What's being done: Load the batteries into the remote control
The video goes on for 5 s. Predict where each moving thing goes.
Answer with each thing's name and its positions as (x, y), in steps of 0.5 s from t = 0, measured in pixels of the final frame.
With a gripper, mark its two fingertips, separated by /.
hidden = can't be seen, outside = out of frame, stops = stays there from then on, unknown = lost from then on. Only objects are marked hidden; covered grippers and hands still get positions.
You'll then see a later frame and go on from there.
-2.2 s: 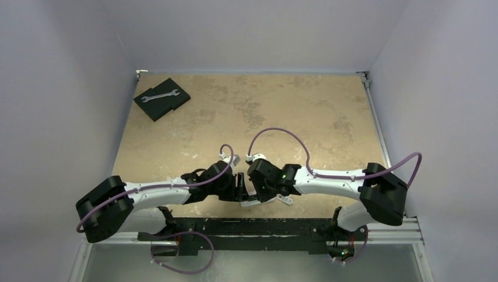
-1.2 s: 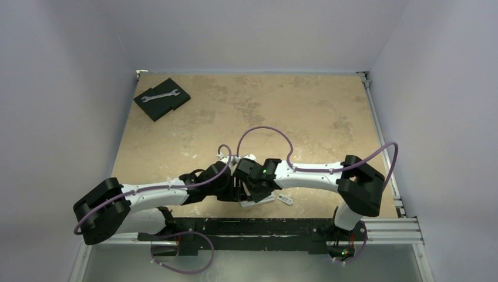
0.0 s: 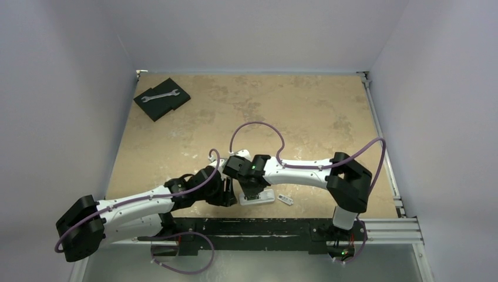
robot's left gripper: (227, 200)/(237, 201) (226, 200)/(236, 202) (225, 200)/(235, 202) (226, 200)/(236, 202) (226, 200)/(236, 202) (226, 200)/(236, 202) (227, 198)/(237, 200) (232, 188)/(242, 191) (237, 184)/(253, 188) (243, 182)/(260, 186) (246, 182)/(262, 186)
robot's right gripper: (250, 194)/(253, 193) (251, 196)/(253, 195) (252, 194)/(254, 193) (249, 193)/(252, 192) (253, 197)/(255, 197) (252, 196)/(256, 194) (255, 192)/(260, 191) (268, 198)/(268, 198) (275, 207)/(275, 207) (271, 204)/(271, 204) (269, 195)/(269, 195)

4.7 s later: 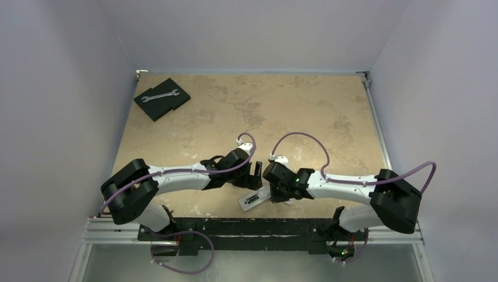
robot's left gripper: (245, 181)/(262, 185) (244, 183)/(260, 187) (234, 188)/(249, 191) (229, 188)/(245, 189) (228, 188)/(244, 189) (226, 186)/(242, 188) (229, 185)/(244, 188) stops
robot's right gripper: (272, 199)/(272, 199) (265, 192)/(265, 192) (257, 187)/(257, 187) (250, 186)/(250, 186) (252, 182)/(256, 181) (256, 181)/(267, 176) (267, 191)/(282, 181) (271, 197)/(286, 184) (276, 201)/(290, 189) (283, 203)/(294, 195) (281, 205)/(292, 197)

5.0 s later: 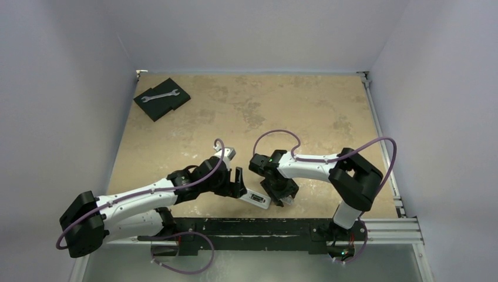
robot's right gripper: (281, 205)/(292, 197) (281, 206)/(290, 200) (280, 207)/(289, 201) (280, 208)/(289, 202) (279, 208)/(288, 203) (275, 212)/(284, 207) (274, 210)/(284, 207) (277, 208)/(283, 206) (280, 203)/(286, 201) (271, 198)/(276, 195) (264, 201)/(268, 197)

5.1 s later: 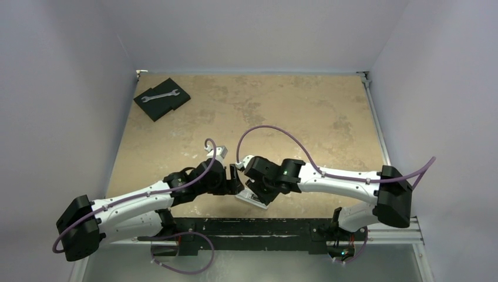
robot's left gripper: (228, 187)/(244, 188) (221, 187)/(236, 186) (216, 186)/(228, 183) stops

